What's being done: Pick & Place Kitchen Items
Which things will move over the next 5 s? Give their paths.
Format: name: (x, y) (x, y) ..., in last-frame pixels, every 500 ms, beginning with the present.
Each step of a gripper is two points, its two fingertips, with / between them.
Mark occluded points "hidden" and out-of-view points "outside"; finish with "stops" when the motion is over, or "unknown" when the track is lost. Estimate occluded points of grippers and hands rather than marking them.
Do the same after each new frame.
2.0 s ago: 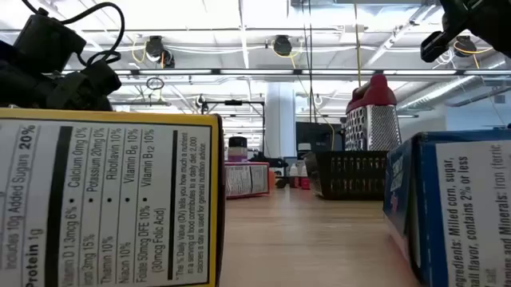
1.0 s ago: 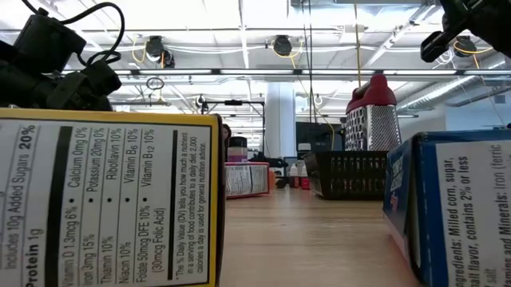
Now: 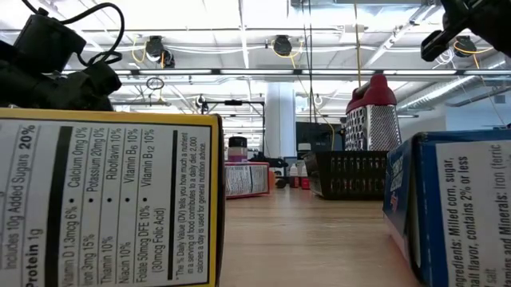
robot's left gripper: (148, 142)/(147, 138) (151, 141)/(152, 138) (154, 135)/(155, 130) (161, 127)/(163, 120) (157, 134)/(164, 128) (153, 139)/(162, 132) (149, 143)/(158, 136) (152, 154)/(163, 150) (155, 162)/(169, 159) (153, 166)/(169, 162) (158, 165)/(165, 163)
robot's right gripper: outside outside outside (410, 16)/(406, 21) (402, 27)/(399, 32) stops

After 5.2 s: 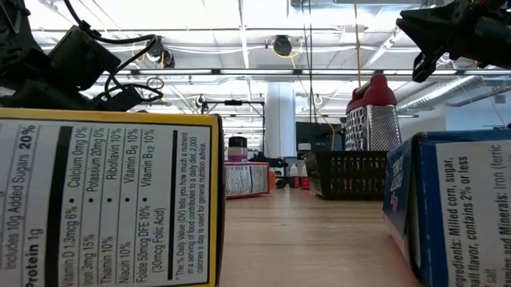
smoked paprika tin: hidden hidden (241, 94) (288, 93) (320, 108) (343, 125) (342, 127) (339, 141) (336, 155) (334, 166) (334, 166)
black plastic basket: (358, 175) (358, 175) (358, 175) (358, 175) (358, 175) (358, 175) (358, 175) (351, 175) (345, 175) (340, 175) (340, 175)
robot's left gripper: (158, 165)/(165, 163) (177, 151)/(182, 149) (224, 96)/(229, 91) (274, 91)/(279, 83) (323, 87)/(329, 81) (327, 121)/(335, 118) (326, 122)/(335, 118) (325, 122)/(337, 117) (312, 118)/(321, 114) (244, 108)/(251, 112) (206, 124)/(211, 127)
robot's right gripper: (402, 30)/(399, 34) (402, 30)/(399, 35) (402, 31)/(399, 36) (402, 31)/(399, 36) (401, 32)/(398, 37) (401, 34)/(398, 38) (401, 34)/(398, 38) (401, 35)/(398, 39) (400, 38)/(397, 42) (400, 39)/(397, 44) (399, 43)/(396, 48)

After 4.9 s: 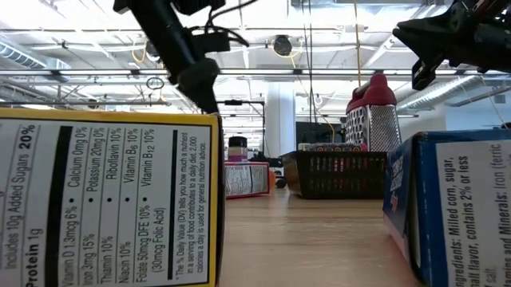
red Froot Loops box: (235, 180) (235, 180) (235, 180) (236, 180) (241, 129) (245, 77) (248, 41) (248, 34) (245, 31) (240, 25) (234, 20)
robot's left gripper: (213, 116)/(219, 120) (179, 159)/(181, 152) (179, 165)/(185, 151) (175, 184)/(180, 175) (179, 169)/(179, 169) (206, 73)/(206, 73) (217, 53)/(217, 53) (216, 39)/(216, 39) (213, 34)/(213, 34) (205, 21)/(205, 21) (199, 14)/(199, 14)
robot's right gripper: (399, 42)/(396, 46) (398, 46)/(395, 50) (398, 46)/(395, 51) (398, 47)/(395, 51) (398, 47)/(395, 52) (407, 21)/(402, 25) outside (305, 2)/outside (286, 8)/outside (270, 30)/outside (265, 30)/(265, 0)

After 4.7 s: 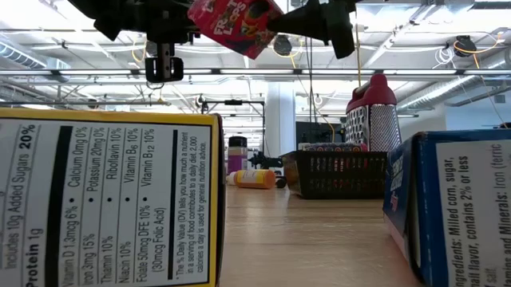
red Froot Loops box: (236, 19) (233, 21) (229, 23) (227, 23) (231, 23) (240, 20) (262, 21) (316, 12) (383, 3) (446, 2) (475, 18)
robot's left gripper: (203, 17)/(203, 17) (196, 18)/(196, 18) (191, 18)/(191, 18) (185, 12)/(185, 12) (193, 6)/(193, 6) (205, 4)/outside outside outside outside stops
robot's right gripper: (267, 25)/outside (265, 30)/outside (261, 32)/(259, 0) (236, 47)/(233, 14) (244, 41)/(243, 22) (254, 38)/(255, 21) (273, 40)/(275, 23) (317, 27)/(325, 16) (383, 12)/(391, 12) (447, 7)/(444, 16) (489, 30)/(476, 43)

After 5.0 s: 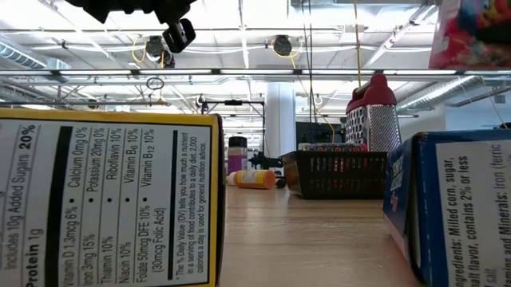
red Froot Loops box: (475, 18) (487, 29) (488, 46) (467, 58) (436, 66) (426, 71) (415, 97) (409, 115) (408, 113) (408, 109) (412, 114)
robot's left gripper: outside outside outside outside outside outside (212, 1)/outside (213, 5)/outside stops
robot's right gripper: (489, 30)/(476, 43) (505, 44)/(488, 58) (509, 74)/(489, 87) (466, 80)/(459, 86) (429, 101)/(431, 103) (421, 99)/(425, 99) (420, 142)/(423, 142) (415, 145)/(420, 143) (410, 128)/(415, 125) (413, 130)/(417, 128) (417, 137)/(420, 134)

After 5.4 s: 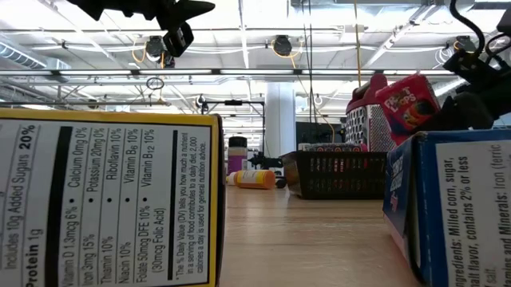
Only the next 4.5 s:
red Froot Loops box: (414, 117) (418, 119) (429, 142) (436, 155) stops
robot's left gripper: (213, 6)/outside (213, 6)/outside (213, 6)/outside (213, 6)/outside (213, 6)/outside (213, 6)/outside (213, 9)/outside (210, 19)/(207, 8) (209, 21)/(206, 9) (205, 19)/(202, 7)
robot's right gripper: (416, 128)/(419, 125) (425, 136)/(428, 135) (423, 139)/(430, 137) (416, 134)/(424, 130) (406, 119)/(411, 116) (386, 74)/(386, 78) (400, 24)/(389, 36) outside outside outside

